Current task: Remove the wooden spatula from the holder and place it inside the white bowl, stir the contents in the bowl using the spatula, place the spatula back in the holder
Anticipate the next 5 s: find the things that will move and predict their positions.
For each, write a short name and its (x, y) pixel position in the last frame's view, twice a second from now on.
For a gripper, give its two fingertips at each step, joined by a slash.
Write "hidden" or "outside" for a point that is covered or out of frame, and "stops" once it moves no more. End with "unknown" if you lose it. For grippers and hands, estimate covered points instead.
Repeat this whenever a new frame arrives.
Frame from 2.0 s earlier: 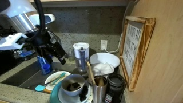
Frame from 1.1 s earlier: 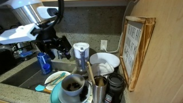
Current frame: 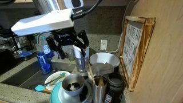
gripper: (84, 55)/(65, 58) (90, 63)/(69, 66) (95, 66)/(74, 69) (101, 69)/(81, 73) (102, 64)/(85, 68) (101, 63)/(83, 68) (99, 64)/(80, 68) (95, 64)/(76, 68) (94, 68)/(74, 71) (95, 68)/(75, 72) (94, 70)/(78, 72)

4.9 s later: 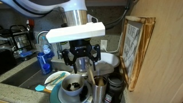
gripper: (94, 69)/(77, 72) (90, 71)/(85, 72) (89, 70)/(88, 70) (90, 71)/(89, 71) (96, 69)/(83, 71) (99, 66)/(80, 71) (98, 67)/(80, 71) (93, 69)/(86, 71) (91, 70)/(89, 70) (91, 69)/(89, 70) (93, 65)/(91, 65)

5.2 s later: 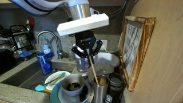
wooden spatula: (96, 79) (96, 74) (96, 66) (96, 58) (96, 47) (89, 37) (83, 34) (78, 36) (74, 45) (70, 53) (67, 60)
gripper: (93, 63)/(91, 64) (93, 58)/(91, 59) (92, 49)/(90, 49) (92, 40)/(90, 41) (90, 27)/(88, 27) (83, 13)/(81, 14) (77, 12)/(75, 13) (73, 16)/(71, 17) (71, 26)/(69, 27) (67, 35)/(65, 35) (64, 42)/(62, 42)

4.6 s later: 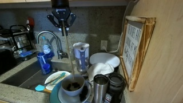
wooden spatula: (69, 54) (67, 61) (66, 67) (66, 71) (68, 72) (71, 71) (73, 71) (70, 71) (69, 74) (70, 77) (71, 78)
white bowl with dark pieces: (73, 85) (73, 85) (73, 85) (73, 85) (73, 85) (73, 85) (73, 84) (73, 85) (71, 89) (69, 93) (70, 93)
gripper: (67, 36)/(64, 36) (64, 44)/(62, 44) (64, 53)/(62, 53) (64, 59)/(62, 59) (66, 59)/(64, 59) (70, 58)/(68, 58) (70, 58)/(68, 58) (69, 59)/(67, 59) (66, 61)/(63, 61) (68, 63)/(66, 63) (69, 63)/(67, 63)

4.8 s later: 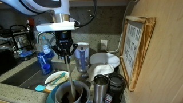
wooden spatula: (70, 78) (72, 77) (74, 76) (75, 71) (74, 70) (75, 69) (76, 66) (72, 54) (68, 40) (76, 46) (85, 53)
white bowl with dark pieces: (69, 94) (71, 92) (73, 90) (76, 84) (76, 83) stops
small white plate: (73, 94) (74, 93) (75, 91) (77, 88) stops
teal plate: (67, 97) (68, 96) (70, 94) (73, 90) stops
gripper: (68, 63)/(66, 63) (70, 62)/(68, 62) (72, 61)/(70, 61) (74, 59)/(72, 59) (72, 57)/(70, 57) (74, 59)/(72, 59) (74, 53)/(72, 53) (72, 39)/(70, 39) (68, 27)/(66, 27) (75, 23)/(72, 23) (85, 29)/(82, 29)

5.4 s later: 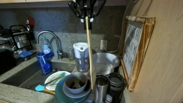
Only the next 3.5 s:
wooden spatula: (90, 54) (95, 53) (99, 53) (100, 54) (100, 57) (100, 61) (97, 72) (96, 79)
gripper: (90, 30)/(87, 30) (95, 29)/(92, 29) (99, 31)/(96, 31) (99, 33)/(97, 33) (99, 35)/(97, 35) (100, 39)/(98, 39) (104, 45)/(93, 45) (107, 43)/(89, 42)

